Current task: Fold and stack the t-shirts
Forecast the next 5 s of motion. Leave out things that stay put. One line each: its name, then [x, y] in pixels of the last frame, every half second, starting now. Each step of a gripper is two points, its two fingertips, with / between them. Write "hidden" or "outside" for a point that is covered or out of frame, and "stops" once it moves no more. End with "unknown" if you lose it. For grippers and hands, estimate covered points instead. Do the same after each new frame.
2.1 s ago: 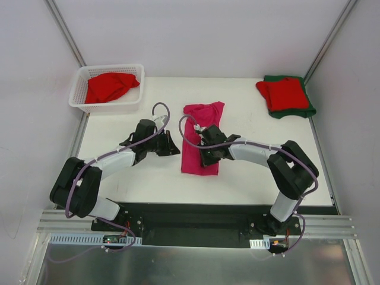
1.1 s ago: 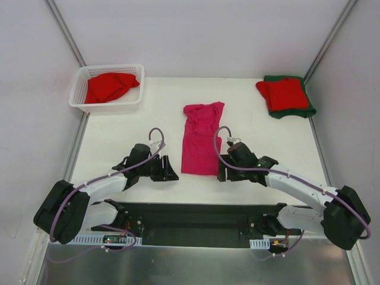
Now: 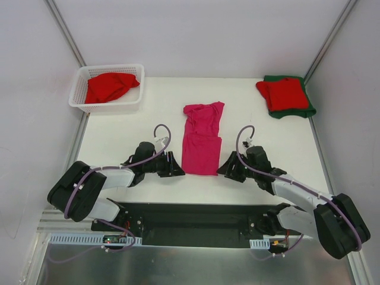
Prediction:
robot's left gripper: [181, 173]/[185, 172] [179, 170]/[183, 170] [181, 164]/[184, 163] [181, 165]/[185, 164] [180, 168]/[184, 167] [182, 166]/[186, 166] [183, 166]/[186, 166] [184, 166]/[186, 166] [184, 166]/[186, 166] [184, 167]/[185, 167] [184, 169]/[184, 169]
robot's right gripper: [217, 171]/[224, 175] [215, 171]/[222, 175] [215, 171]/[222, 175] [213, 171]/[221, 175] [211, 169]/[218, 173] [210, 167]/[217, 171] [209, 167]/[215, 170] [210, 168]/[215, 171] [213, 171]/[216, 173] [215, 173]/[215, 173] [216, 175]/[216, 175]

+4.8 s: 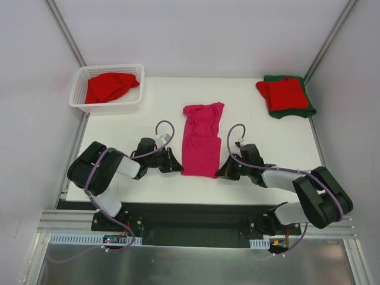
pink t-shirt: [202, 140] [201, 138] [202, 132] [202, 127] [202, 121] [201, 114] [200, 115] [200, 118] [201, 136] [203, 148] [204, 141]
robot's left gripper: [184, 168]/[184, 168] [184, 164]/[184, 164] [186, 155]/[186, 155] [189, 138]/[189, 138] [190, 124]/[190, 124] [190, 111]/[190, 111] [189, 118]/[189, 118] [186, 138]/[186, 138] [190, 162]/[190, 162] [185, 171]/[185, 171] [192, 143]/[192, 143]
robot's right gripper: [215, 174]/[215, 174] [216, 168]/[216, 168] [214, 159]/[214, 159] [216, 142]/[216, 142] [219, 125]/[219, 125] [219, 112]/[219, 112] [219, 112]/[219, 112] [220, 134]/[220, 134] [221, 157]/[221, 157] [228, 167]/[228, 167] [225, 141]/[225, 141]

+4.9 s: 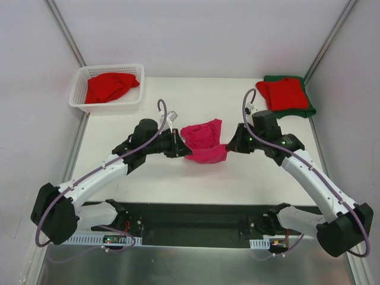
robot's left gripper: [192, 151]/[192, 151] [187, 125]/[187, 125] [188, 126]/[188, 126] [182, 123]/[191, 121] [180, 109]/[181, 109] [191, 127]/[191, 127] [202, 120]/[202, 120] [206, 122]/[206, 122] [208, 134]/[208, 134] stops
robot's right gripper: [227, 147]/[227, 147] [217, 122]/[217, 122] [218, 123]/[218, 123] [215, 119]/[225, 123] [225, 110]/[226, 110] [222, 135]/[222, 135] [213, 135]/[213, 135] [207, 140]/[207, 140] [204, 142]/[204, 142] [204, 151]/[204, 151] [203, 151]/[203, 151]

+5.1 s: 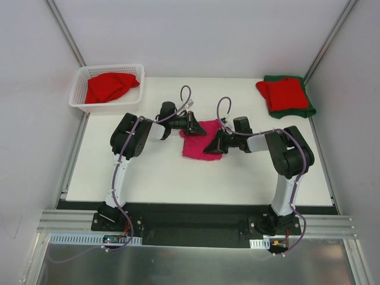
robot's left gripper: [207, 132]/[207, 132] [203, 133]/[203, 133] [202, 124]/[202, 124] [197, 141]/[197, 141] [199, 141]/[199, 140] [198, 151]/[198, 150] [198, 144]/[198, 144] [191, 146]/[196, 145] [187, 154]/[193, 152] stops
robot's right gripper: [203, 151]/[203, 151] [204, 151]/[204, 151] [205, 139]/[205, 139] [208, 128]/[208, 128] [205, 126]/[205, 126] [206, 130]/[206, 130] [210, 120]/[210, 120] [216, 132]/[225, 135] [220, 144]/[231, 148] [219, 145]/[232, 149] [219, 141]/[229, 147]

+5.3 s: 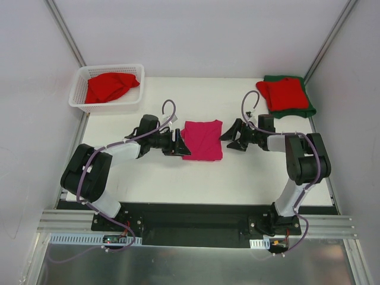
robot's left gripper: [185, 153]/[191, 152] [183, 140]/[183, 140] [172, 143]/[172, 143] [178, 142]/[178, 142] [182, 141]/[182, 141] [186, 141]/[186, 141] [186, 141]/[186, 141] [186, 141]/[186, 141] [186, 141]/[186, 141] [173, 137]/[187, 138] [166, 139]/[182, 140]
robot's right gripper: [219, 138]/[227, 145] [218, 136]/[225, 143] [218, 135]/[224, 142] [213, 135]/[220, 142] [210, 135]/[216, 142] [209, 134]/[214, 142] [204, 135]/[209, 143] [200, 142]/[202, 145] [201, 145]/[201, 146] [201, 147]/[201, 148] [201, 136]/[201, 136]

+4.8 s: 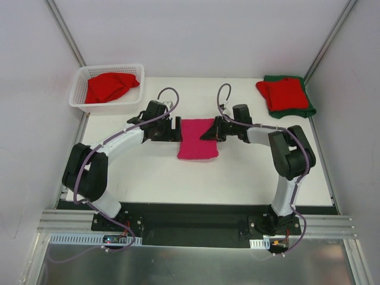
pink t-shirt: [198, 139] [202, 132] [205, 130] [205, 143] [203, 147] stops
robot's left gripper: [166, 139]/[182, 140] [165, 139]/[181, 139] [165, 139]/[180, 139] [166, 139]/[182, 139] [174, 131]/[188, 131] [185, 128]/[197, 130] [205, 133]/[205, 133] [203, 140]/[203, 140] [198, 142]/[198, 142] stops
robot's right gripper: [201, 138]/[201, 139] [204, 133]/[205, 134] [208, 127]/[208, 128] [208, 145]/[208, 145] [207, 149]/[213, 152] [215, 142]/[225, 146] [220, 145]/[231, 150] [221, 149]/[232, 154] [218, 142]/[228, 149] [220, 134]/[229, 141] [219, 128]/[227, 136]

